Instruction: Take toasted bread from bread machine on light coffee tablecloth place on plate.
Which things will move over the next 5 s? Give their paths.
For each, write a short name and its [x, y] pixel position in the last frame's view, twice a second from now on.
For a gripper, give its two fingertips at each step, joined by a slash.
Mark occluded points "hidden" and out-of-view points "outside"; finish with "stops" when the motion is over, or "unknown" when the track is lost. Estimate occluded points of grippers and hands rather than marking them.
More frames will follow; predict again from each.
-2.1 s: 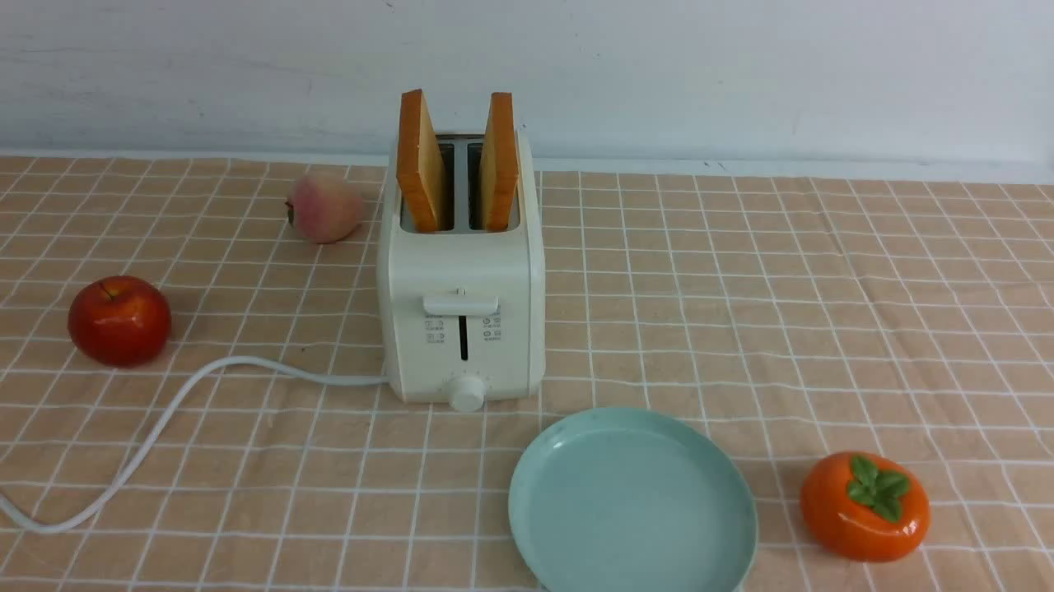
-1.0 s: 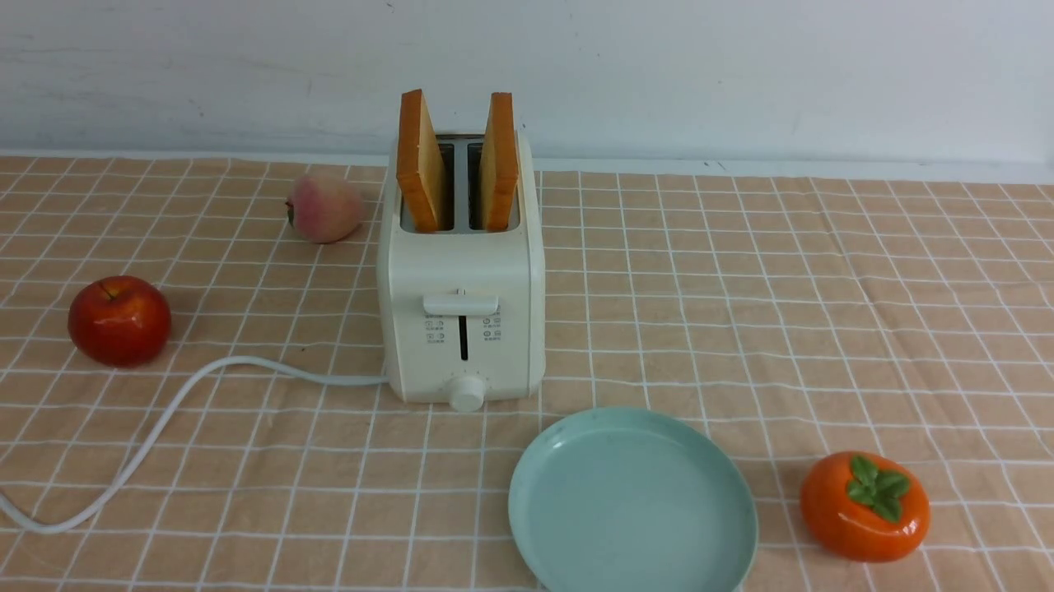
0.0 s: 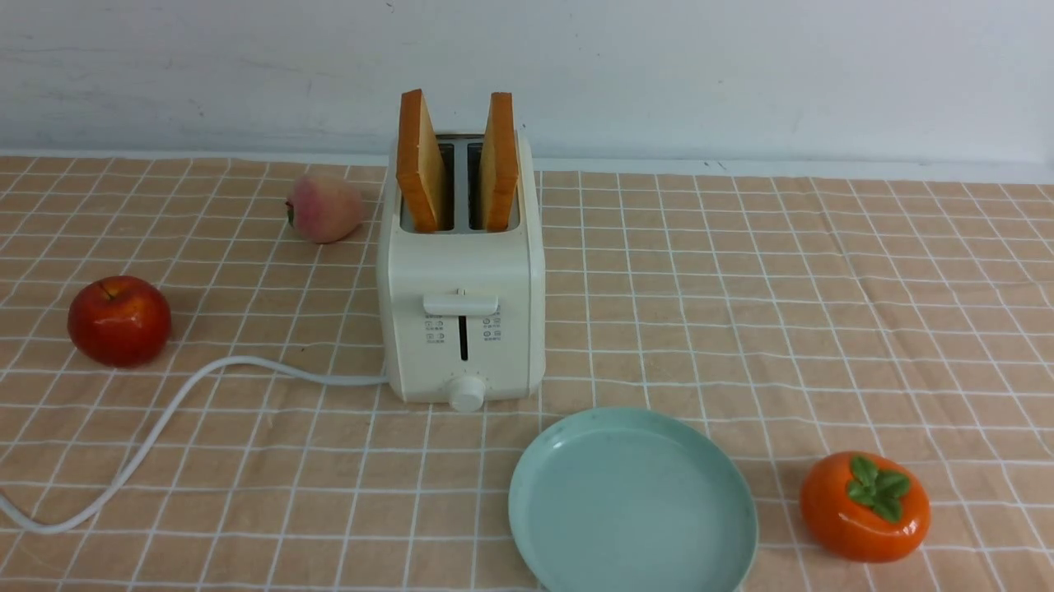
toast slice: [501, 166] [501, 166] [501, 166] [501, 166] [501, 166] [501, 166] [501, 166] [501, 166] [494, 163] [566, 163] [733, 357]
robot's left gripper: outside outside/[18, 562] outside outside [4, 347]/[51, 318] [141, 495]/[186, 473] [210, 484]/[252, 465] [223, 429]/[262, 410] [221, 430]/[260, 411] [223, 423]/[262, 404] [229, 389]/[266, 370]
robot's right gripper: outside outside outside outside outside [868, 264]/[900, 279] [661, 142]/[689, 151] [486, 149]/[531, 145] [486, 159]/[504, 158] outside [740, 279]/[756, 277]

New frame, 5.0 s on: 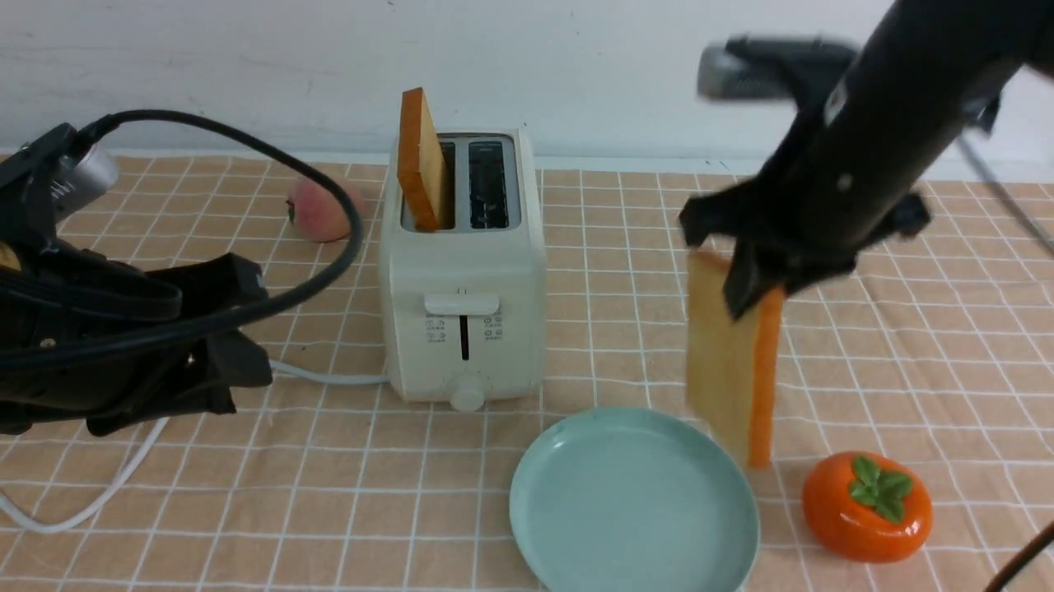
toast slice: [733, 357] [613, 462] [604, 491] [622, 501] [632, 507] stops
toast slice: [422, 164] [422, 164] [422, 164] [422, 164] [417, 158] [407, 140] [445, 204] [556, 389] [593, 451] [611, 483] [609, 501]
robot's left gripper: [229, 389]/[266, 370] [231, 393]/[268, 373] [260, 316]/[294, 297] [321, 124]/[372, 100] [376, 134]/[441, 123] [401, 169]/[436, 161] outside [491, 320]/[507, 313] [620, 448]/[631, 442] [575, 473]/[651, 462] [409, 478]/[480, 472]
robot's right gripper: [740, 279]/[756, 277] [595, 439]/[608, 439] [631, 414]/[696, 402] [717, 243]/[785, 224] [755, 223]/[822, 201] [765, 273]/[829, 245] [778, 288]/[843, 256] [810, 307]/[876, 267] [834, 351]/[887, 315] [841, 359]/[889, 326] [813, 290]/[864, 262]

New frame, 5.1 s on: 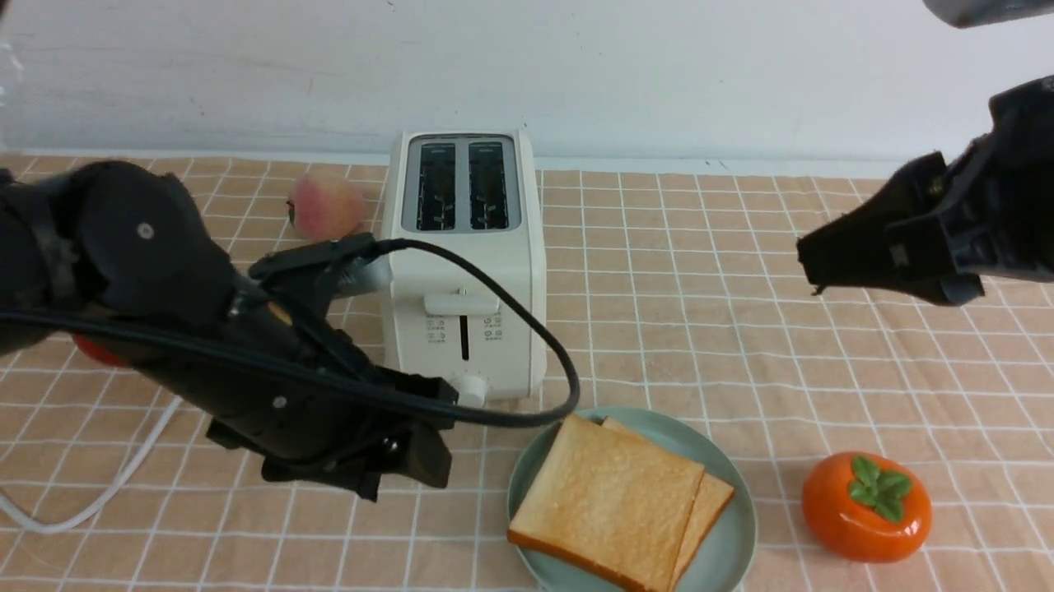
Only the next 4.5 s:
robot's left gripper: [385, 478]/[449, 474] outside outside outside outside outside outside stops
robot's right gripper: [799, 266]/[846, 243] [864, 314]/[864, 314] [1045, 518]/[1045, 518] outside outside outside outside outside outside outside

